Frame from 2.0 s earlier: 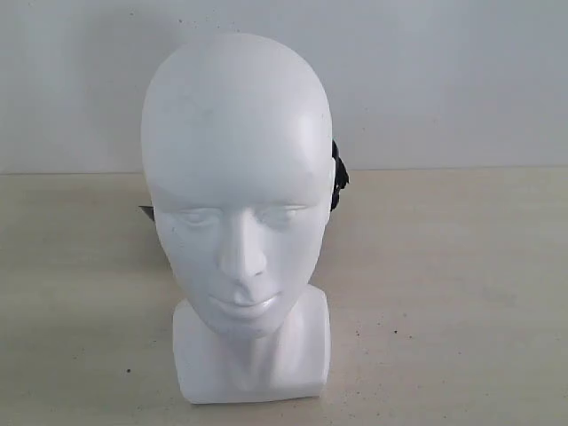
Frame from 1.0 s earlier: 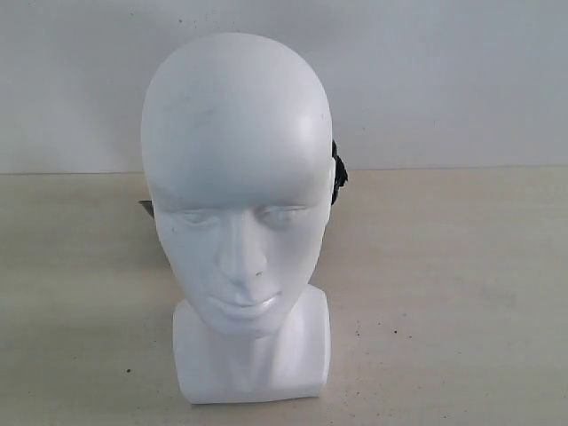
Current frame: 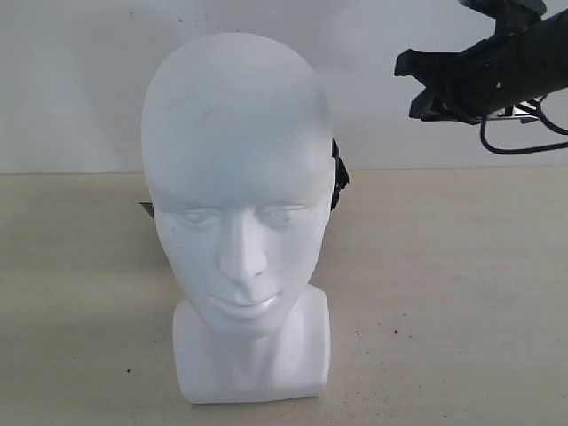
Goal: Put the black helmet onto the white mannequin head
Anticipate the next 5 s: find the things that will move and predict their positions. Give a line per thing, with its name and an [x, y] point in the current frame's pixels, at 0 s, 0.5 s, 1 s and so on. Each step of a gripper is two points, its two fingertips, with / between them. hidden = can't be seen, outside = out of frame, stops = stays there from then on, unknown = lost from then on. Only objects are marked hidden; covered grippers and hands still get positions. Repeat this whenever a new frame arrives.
black helmet with tinted visor: [247, 191] [247, 191] [247, 191] [247, 192] [247, 193] [290, 197] [395, 206] [472, 263] [499, 315] [521, 334] [528, 339]
robot's right gripper: [361, 67]/[371, 70] [273, 47]/[305, 60] [258, 83]/[289, 93] [247, 90]/[280, 88] [264, 114]/[288, 111] [312, 119]/[326, 115] [423, 79]/[437, 70] [458, 114]/[465, 104] [481, 176]/[480, 161] [458, 166]/[457, 151] [451, 175]/[448, 159]

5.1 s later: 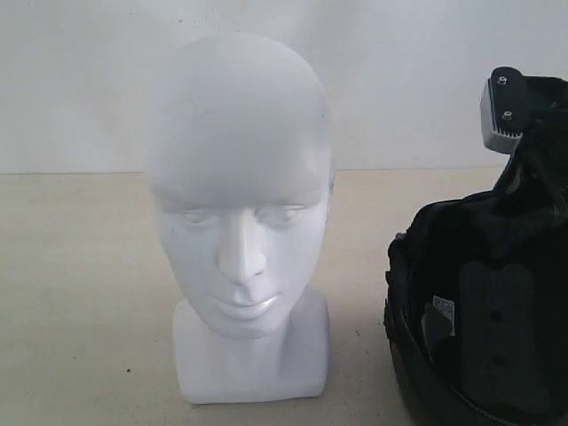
black helmet with tinted visor: [529, 339] [509, 323] [506, 314] [487, 302] [474, 311] [469, 312] [471, 311] [474, 311] [475, 310] [491, 307] [495, 306]
robot's right gripper: [450, 170]/[448, 155] [441, 162]/[441, 147] [443, 155]/[444, 140] [435, 161]/[448, 119] [393, 135]/[418, 105] [383, 204]/[387, 200] [423, 268]/[423, 267] outside [545, 232]/[546, 232] [550, 211]/[550, 211] [545, 170]/[546, 170]

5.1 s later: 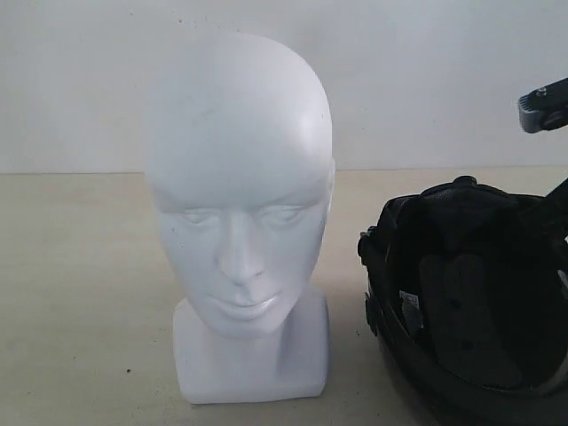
robot's right gripper: [524, 188]/[525, 188] [552, 172]/[552, 172] [525, 170]/[525, 170] [503, 162]/[504, 162] [505, 169]/[505, 169] [528, 182]/[543, 170] [442, 350]/[477, 305] [392, 349]/[429, 301] [359, 347]/[395, 305] [346, 340]/[384, 301] [348, 342]/[387, 305]

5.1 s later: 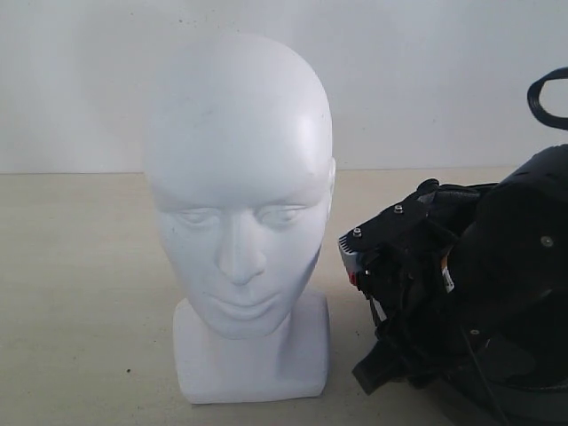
black helmet with tinted visor: [499, 304] [519, 305] [549, 232] [566, 91] [566, 0] [566, 0] [566, 0] hidden [566, 0] [541, 0] hidden
robot's right gripper: [351, 341]/[386, 308] [366, 327]/[388, 305] [405, 228]/[432, 205] [488, 35]/[526, 14] outside stops

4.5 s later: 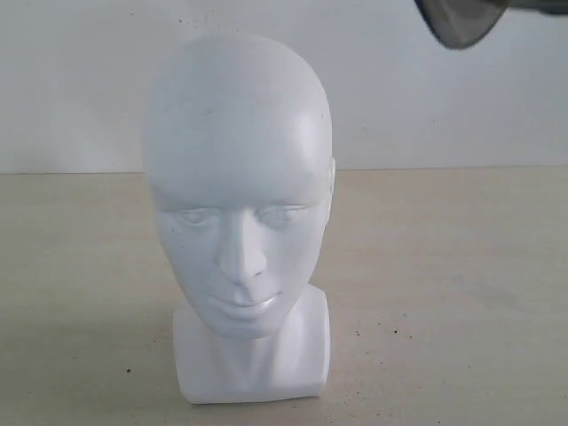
black helmet with tinted visor: [541, 0] hidden [479, 0] hidden [186, 0] [155, 0] [148, 0] [146, 0] [138, 0] stops

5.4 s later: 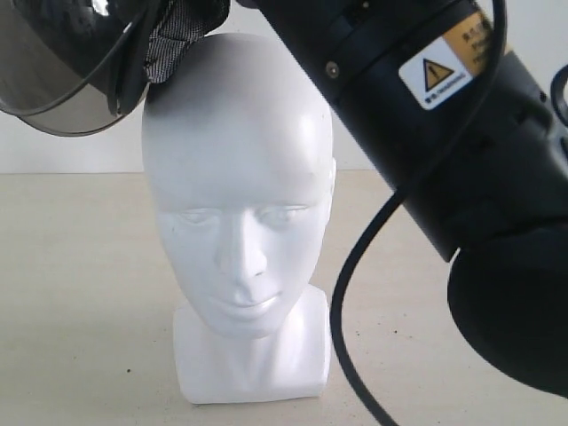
black helmet with tinted visor: [142, 0] [144, 0] [146, 0] [149, 0] [151, 0] [154, 5] [162, 20] [167, 36] [170, 44] [170, 51] [170, 53]
robot's right gripper: outside outside outside outside outside outside outside outside outside outside outside/[204, 12]

